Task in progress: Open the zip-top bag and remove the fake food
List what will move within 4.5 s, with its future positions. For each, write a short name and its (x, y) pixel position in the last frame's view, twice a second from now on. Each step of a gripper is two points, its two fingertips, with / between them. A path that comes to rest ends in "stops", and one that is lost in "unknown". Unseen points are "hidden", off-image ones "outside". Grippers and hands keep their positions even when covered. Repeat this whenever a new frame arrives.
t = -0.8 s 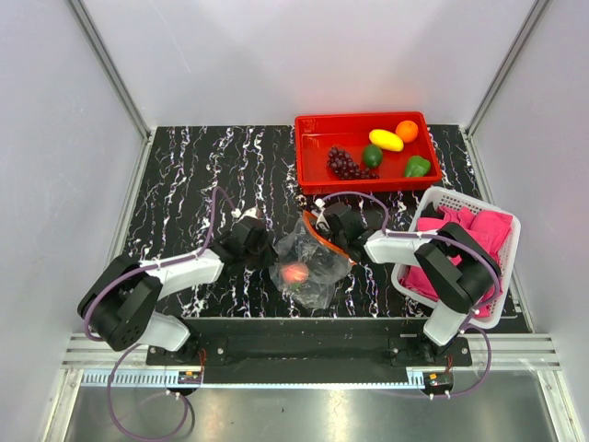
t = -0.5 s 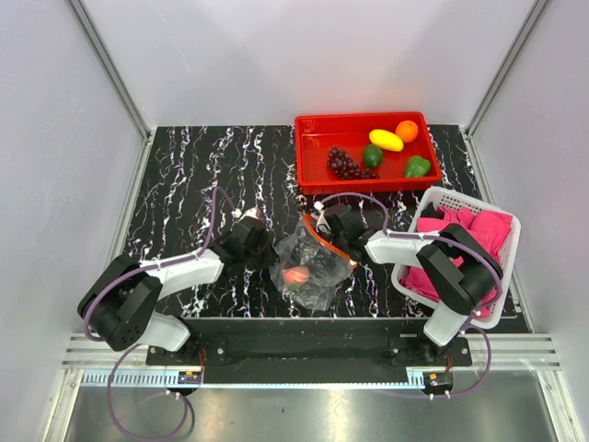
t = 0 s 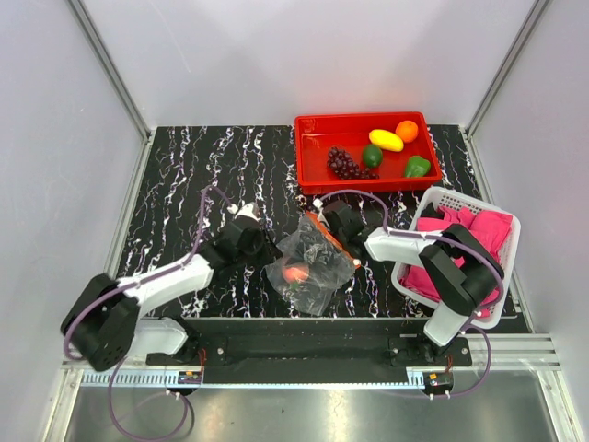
clear zip-top bag with orange zipper: (309, 265) (303, 262) (304, 262) (305, 262) (302, 249) (294, 246) (278, 238) (274, 229) (281, 221) (289, 213)
fake peach: (295, 274) (304, 251) (306, 247) (308, 243) (330, 217) (341, 183) (376, 161) hidden hidden hidden
robot's left gripper: (277, 255)/(281, 254) (284, 241)/(302, 241) (296, 231)/(318, 228) (309, 228)/(310, 228) (298, 225)/(298, 225) (285, 225)/(285, 225) (266, 211)/(266, 211) (266, 201)/(266, 201) (259, 199)/(285, 195) (265, 217)/(288, 214)
robot's right gripper: (290, 265)/(303, 267) (296, 245)/(312, 244) (300, 242)/(316, 240) (304, 239)/(321, 237) (324, 217)/(342, 216) (334, 185)/(352, 185) (371, 146)/(390, 149) (392, 151)/(409, 157) (386, 155)/(412, 162) (353, 180)/(381, 186)

